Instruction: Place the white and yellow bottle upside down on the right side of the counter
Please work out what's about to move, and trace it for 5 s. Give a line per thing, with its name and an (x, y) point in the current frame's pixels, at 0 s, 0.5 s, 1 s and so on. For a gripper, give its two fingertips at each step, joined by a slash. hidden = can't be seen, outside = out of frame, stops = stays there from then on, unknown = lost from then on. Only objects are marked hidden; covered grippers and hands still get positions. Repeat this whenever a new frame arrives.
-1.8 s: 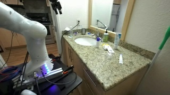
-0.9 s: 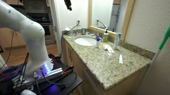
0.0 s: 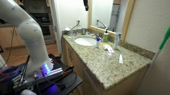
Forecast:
gripper: (88, 10)/(88, 9) (91, 12)/(92, 10) (96, 23)/(100, 21) (99, 25)/(103, 23) (102, 34)/(106, 32) (102, 36)/(106, 34) (100, 40)/(105, 38) (102, 42)/(106, 40) (103, 44)/(106, 42) (103, 46)/(107, 44) (103, 44)/(109, 42)

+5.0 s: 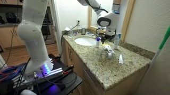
white bottle with yellow cap: (105, 47) (105, 47) (105, 47) (105, 47) (104, 47) (104, 47) (106, 47) (110, 46) (116, 44) (122, 48) (127, 54)
gripper: (103, 44)/(109, 42) (103, 45)/(110, 43) (102, 47)/(109, 46) (102, 48)/(109, 48) (102, 48)/(108, 48) (104, 49)/(106, 48) (105, 49)/(106, 49) (113, 46)/(115, 45) (120, 41)/(122, 40) (121, 41)/(123, 41) (123, 51)/(125, 50)

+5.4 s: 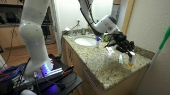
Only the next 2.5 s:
white bottle with yellow cap: (131, 59) (131, 60) (128, 58) (124, 58) (123, 60) (122, 63)
gripper: (131, 56)/(134, 55) (132, 57)/(135, 56) (129, 55)/(132, 54) (126, 53)/(128, 53) (124, 57)/(126, 57) (123, 59)/(126, 59)

